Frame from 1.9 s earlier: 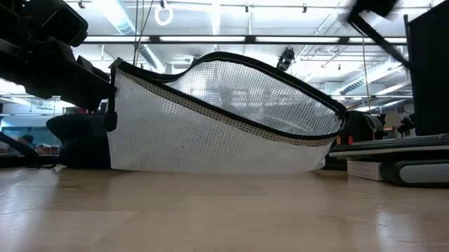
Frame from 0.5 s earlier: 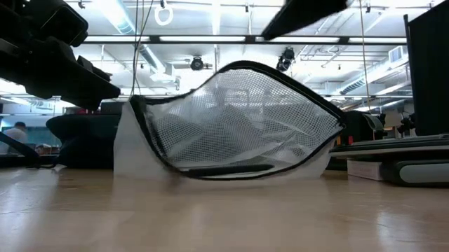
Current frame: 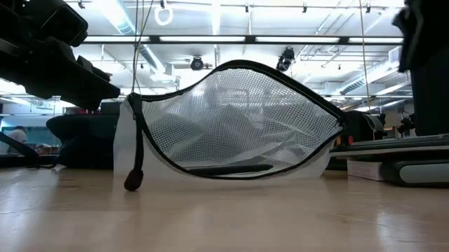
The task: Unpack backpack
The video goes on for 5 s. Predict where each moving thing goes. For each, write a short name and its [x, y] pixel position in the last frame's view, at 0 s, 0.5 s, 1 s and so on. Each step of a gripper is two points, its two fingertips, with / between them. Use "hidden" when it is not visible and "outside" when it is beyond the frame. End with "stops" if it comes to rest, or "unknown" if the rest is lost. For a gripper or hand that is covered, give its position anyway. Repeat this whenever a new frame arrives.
black pen: hidden hidden hidden hidden [354, 74] [303, 113] [282, 138] [260, 163] [251, 173] stops
robot's right gripper: [411, 70]/[404, 72] outside outside outside [359, 35]/[359, 35] [295, 111]/[294, 111] [271, 128]/[270, 128] [350, 100]/[333, 104] [387, 70]/[382, 70] [408, 139]/[408, 135] [447, 156]/[441, 155]

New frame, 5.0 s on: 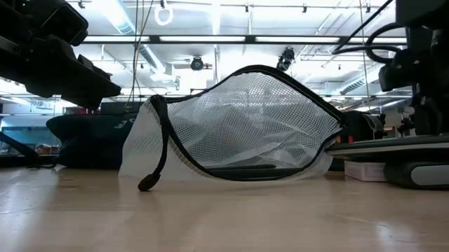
small white box: hidden hidden hidden hidden [354, 57] [319, 102] [287, 138] [275, 149] [263, 160] stops
robot's left gripper: [117, 91]/[116, 91] [117, 92]/[116, 91] [117, 92]/[116, 91] [117, 92]/[116, 91] [117, 92]/[116, 91] [117, 92]/[116, 91] [117, 92]/[116, 91] [117, 92]/[116, 91] [117, 90]/[117, 89] outside [247, 9]/[248, 8]
robot's right gripper: [447, 156]/[441, 155] [400, 149]/[402, 148] [410, 179]/[415, 178] [421, 163]/[422, 163] [400, 80]/[399, 88] [298, 97]/[298, 108] [263, 111]/[268, 127] [269, 64]/[263, 86] [258, 29]/[251, 48] [254, 49]/[250, 60] [264, 67]/[259, 76]

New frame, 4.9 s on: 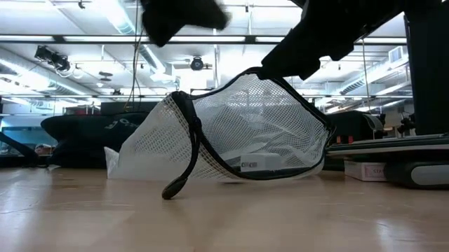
white mesh zipper pouch: [226, 130] [226, 130] [226, 130] [226, 130] [226, 130] [223, 128] [219, 125] [217, 122] [217, 122] [217, 118] [217, 117]
black pen: [237, 170] [237, 170] [237, 170] [237, 170] [237, 170] [224, 170] [213, 169] [216, 168] [216, 168] [226, 165] [230, 165]
black pen: [255, 173] [255, 173] [255, 173] [255, 173] [255, 173] [240, 173] [226, 173] [227, 172] [227, 172] [237, 170] [242, 169]
small white box: [260, 162] [260, 162] [260, 162] [260, 162] [260, 162] [254, 162] [247, 162] [247, 162] [247, 162] [256, 161] [260, 161]
robot's left gripper: [225, 28]/[225, 26] outside [217, 37]/[218, 36] [227, 77]/[231, 73] [212, 88]/[226, 73] [200, 116]/[214, 121] [162, 97]/[173, 115] [169, 88]/[181, 108] [168, 90]/[180, 110] [176, 100]/[177, 101] [190, 82]/[190, 82]
robot's right gripper: [263, 66]/[258, 75] [280, 70]/[273, 78] [287, 75]/[281, 82] [292, 87]/[287, 91] stops

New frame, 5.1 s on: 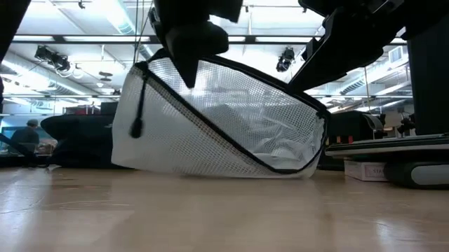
white mesh zipper pouch: [217, 117] [219, 119] [216, 118] [212, 118] [212, 119] [215, 120] [200, 119] [196, 117] [188, 119] [178, 121] [180, 117]
black pen: [231, 165] [230, 167] [229, 168] [229, 169] [231, 169] [233, 169] [221, 167] [217, 164] [208, 165] [198, 166] [195, 161]
black pen: [243, 169] [239, 171] [239, 172] [239, 173] [240, 173] [242, 173] [230, 171] [226, 168] [216, 169] [204, 170] [201, 164]
small white box: [260, 161] [256, 162] [253, 162] [251, 162] [252, 162] [255, 162] [243, 161] [238, 160] [230, 160] [221, 160] [219, 157]
robot's left gripper: [190, 85]/[190, 85] [209, 96]/[209, 96] [217, 119]/[217, 119] [201, 95]/[201, 95] [208, 109]/[208, 109] [211, 84]/[211, 84] [192, 100]/[192, 100] [197, 79]/[197, 79] [201, 75]/[201, 75] [177, 93]/[177, 93] [176, 92]/[176, 92]
robot's right gripper: [292, 87]/[287, 91] [301, 87]/[294, 91] [302, 86]/[295, 90] [299, 84]/[293, 89] [298, 84]/[292, 88] [298, 85]/[293, 89] [296, 84]/[291, 88] [292, 84]/[287, 88] stops

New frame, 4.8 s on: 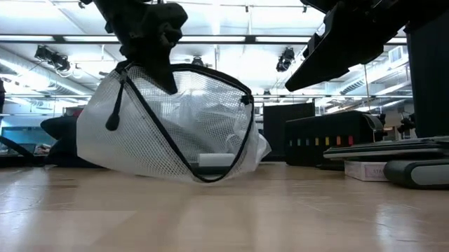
white mesh zipper pouch: [173, 122] [190, 109] [208, 96] [225, 83] [225, 84] [224, 85] [227, 80] [230, 81] [231, 81] [232, 81] [230, 85]
black pen: [192, 167] [201, 151] [211, 135] [221, 119] [218, 120] [216, 121] [217, 117] [216, 115] [219, 116] [223, 116] [222, 119]
black pen: [197, 171] [207, 154] [217, 137] [227, 120] [225, 122] [223, 122] [224, 118] [222, 116] [225, 116] [229, 117] [226, 121]
small white box: [216, 160] [223, 152] [230, 144] [237, 136] [232, 138] [229, 140] [230, 136] [227, 138] [231, 137] stops
robot's left gripper: [174, 94]/[174, 94] [190, 82]/[190, 82] [223, 44]/[223, 44] [234, 22]/[234, 22] [234, 22]/[234, 22] [235, 21]/[235, 21] [236, 17]/[236, 17] stops
robot's right gripper: [291, 83]/[287, 87] [290, 84]/[287, 87] [283, 86]/[281, 88] [276, 66]/[274, 70] outside [272, 6]/[264, 13] [258, 61]/[246, 52] [251, 86]/[231, 56] [259, 110]/[240, 90] [248, 88]/[247, 87] [240, 72]/[240, 72]

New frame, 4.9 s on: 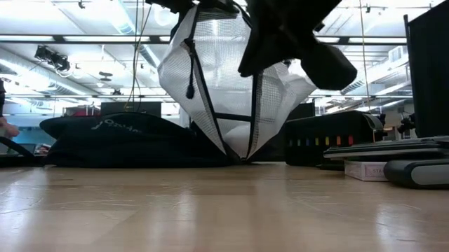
white mesh zipper pouch: [233, 81] [218, 99] [202, 117] [183, 130] [165, 139] [163, 145] [167, 144] [173, 142] [179, 140] stops
black pen: [225, 116] [210, 132] [195, 149] [176, 159] [160, 163] [159, 166] [163, 165] [168, 166] [173, 166] stops
black pen: [232, 117] [203, 138] [174, 160] [146, 173] [117, 173] [92, 174] [86, 175] [88, 176] stops
small white box: [239, 137] [219, 147] [200, 158] [178, 164] [163, 164] [165, 164] [170, 164] [178, 164] [186, 164] stops
robot's left gripper: [237, 14]/[237, 14] [237, 15]/[237, 15] [213, 56]/[213, 56] [161, 99]/[161, 99] [148, 123]/[148, 123] [148, 135]/[148, 135] [152, 132]/[152, 132] [165, 118]/[165, 118] [169, 116]/[169, 116] [168, 117]/[168, 117] [164, 118]/[164, 118]
robot's right gripper: [242, 74]/[242, 74] [241, 74]/[241, 74] [243, 80]/[243, 80] [246, 84]/[246, 84] [246, 83]/[246, 83] [236, 83]/[236, 83] [121, 36]/[123, 36] [201, 147]/[195, 133] [224, 156]/[220, 149] [229, 156]/[229, 156] [224, 116]/[224, 116]

